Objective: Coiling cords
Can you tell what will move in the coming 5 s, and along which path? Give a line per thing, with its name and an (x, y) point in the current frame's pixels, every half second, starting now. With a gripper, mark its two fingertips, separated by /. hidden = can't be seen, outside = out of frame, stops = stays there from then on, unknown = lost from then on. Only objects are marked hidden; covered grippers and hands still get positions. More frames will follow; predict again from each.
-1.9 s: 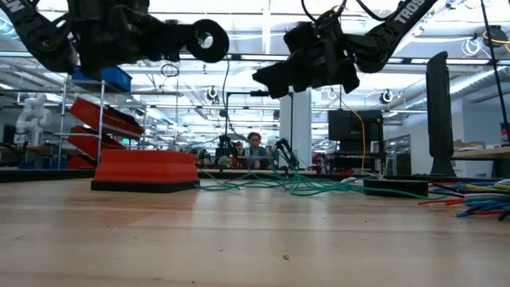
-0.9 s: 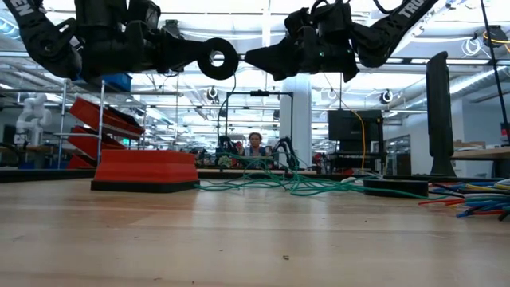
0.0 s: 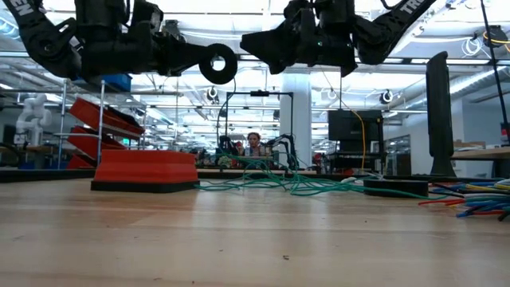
black spool: (218, 64) (230, 62) (237, 67) (239, 69) (243, 72) (246, 77) (247, 75) (250, 75) (253, 80) stops
robot's left gripper: (215, 52)/(215, 52) (226, 49)/(226, 49) (234, 55)/(234, 55) (235, 56)/(234, 56) (235, 56)/(234, 53) (227, 58)/(228, 54) (230, 82)/(232, 78) (245, 93)/(247, 89) stops
robot's right gripper: (243, 40)/(241, 45) (240, 47)/(240, 51) (241, 59)/(240, 63) (241, 63)/(241, 63) (246, 65)/(246, 65) (248, 70)/(248, 70) (247, 65)/(247, 65) (247, 65)/(247, 65) (250, 71)/(250, 71) (259, 69)/(259, 69) (259, 70)/(259, 70)

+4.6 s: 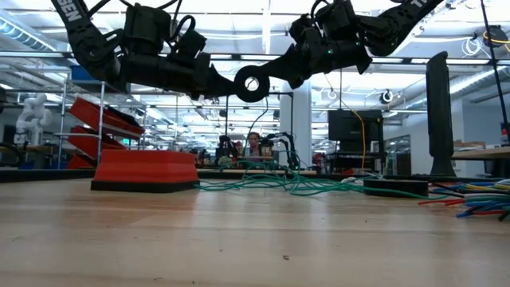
black spool: (252, 84) (252, 84) (251, 84) (247, 76) (243, 54) (243, 28) (238, 14) (240, 12) (241, 14) stops
green cord: (296, 177) (296, 177) (296, 177) (296, 176) (296, 174) (295, 171) (292, 167) (289, 166) stops
robot's left gripper: (243, 91)/(243, 91) (243, 90)/(244, 90) (243, 90)/(243, 90) (237, 81)/(238, 81) (238, 63)/(238, 63) (237, 36)/(237, 36) (233, 20)/(233, 20) (234, 18)/(234, 18) (235, 22)/(235, 22) stops
robot's right gripper: (259, 70)/(259, 70) (259, 69)/(259, 70) (259, 69)/(259, 69) (283, 62)/(283, 62) (272, 74)/(270, 77) (268, 91)/(267, 92) (253, 68)/(252, 68) (236, 92)/(236, 94) (242, 98)/(243, 100) (241, 84)/(242, 86) (239, 96)/(239, 99)

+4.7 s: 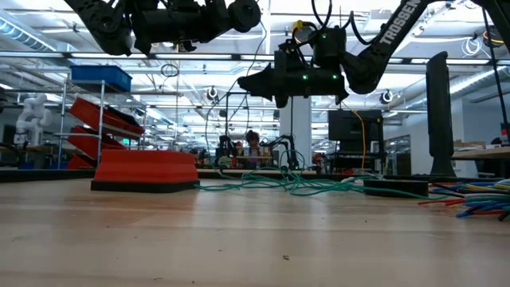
green cord: (288, 164) (289, 165) (289, 166) (289, 166) (289, 166) (289, 166) (289, 166) (289, 166) (292, 166) (297, 168) (302, 169)
robot's right gripper: (239, 83)/(240, 85) (239, 97)/(239, 100) (238, 91)/(239, 93) (238, 96)/(239, 98) (238, 92)/(239, 94) (243, 119)/(243, 119) (251, 106)/(251, 106) (233, 103)/(236, 109) (232, 94)/(234, 96) (228, 115)/(228, 115) (291, 159)/(291, 159)

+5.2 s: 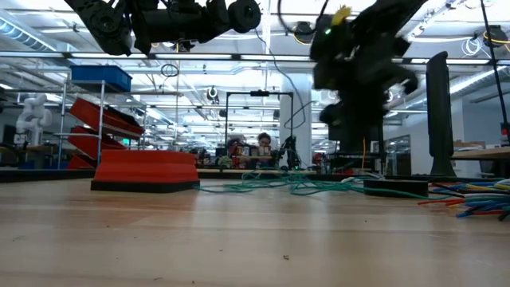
black spool: (244, 16) (243, 16) (240, 20) (237, 28) (244, 37) (251, 45) (252, 44) (255, 43) (254, 51) (257, 56) (259, 53)
robot's left gripper: (237, 23)/(237, 23) (236, 23)/(236, 23) (234, 26)/(234, 26) (230, 39)/(230, 39) (241, 55)/(241, 55) (243, 50)/(244, 50) (245, 50)/(245, 50) (247, 48)/(247, 48) (246, 55)/(246, 55) (248, 61)/(248, 61) (250, 57)/(250, 57)
robot's right gripper: (348, 151)/(348, 151) (429, 105)/(429, 105) (405, 87)/(397, 92) (291, 85)/(295, 85) (269, 109)/(274, 110) (262, 122)/(267, 124) (262, 128)/(267, 129) (256, 124)/(259, 125) (247, 127)/(247, 127) (255, 104)/(255, 104) (271, 127)/(271, 127)

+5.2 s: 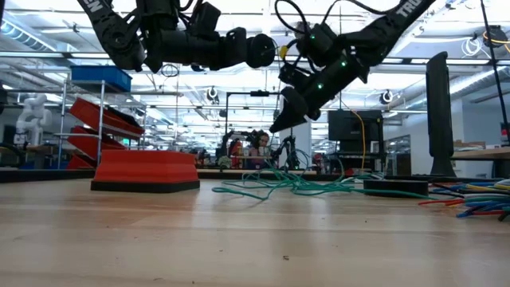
robot's right gripper: (272, 131)/(272, 131) (280, 135)/(280, 135) (270, 125)/(271, 126) (271, 111)/(274, 113) (284, 101)/(287, 101) (285, 99)/(288, 100) (288, 102)/(289, 103) (289, 102)/(291, 103) (289, 101)/(289, 101) (285, 97)/(285, 97) (263, 84)/(263, 84)

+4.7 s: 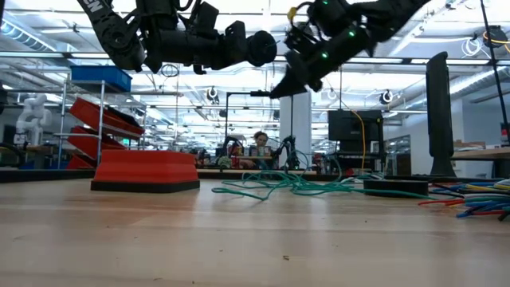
black spool: (261, 49) (264, 57) (267, 66) (270, 74) (272, 83) (272, 86) (273, 85) (275, 81) (273, 70) (267, 59) (266, 59)
robot's left gripper: (252, 55)/(252, 55) (251, 60)/(251, 60) (256, 70)/(256, 70) (260, 77)/(260, 77) (262, 84)/(262, 84) (262, 87)/(262, 87) (262, 88)/(262, 88) (264, 84)/(264, 84) (264, 75)/(264, 75) (259, 64)/(259, 64) (258, 65)/(258, 65)
robot's right gripper: (271, 97)/(271, 97) (263, 82)/(263, 82) (259, 77)/(259, 77) (260, 80)/(260, 80) (258, 74)/(258, 74) (269, 57)/(269, 57) (289, 62)/(289, 62) (298, 86)/(298, 86) (289, 99)/(289, 99) (285, 96)/(285, 96) (304, 87)/(304, 87)

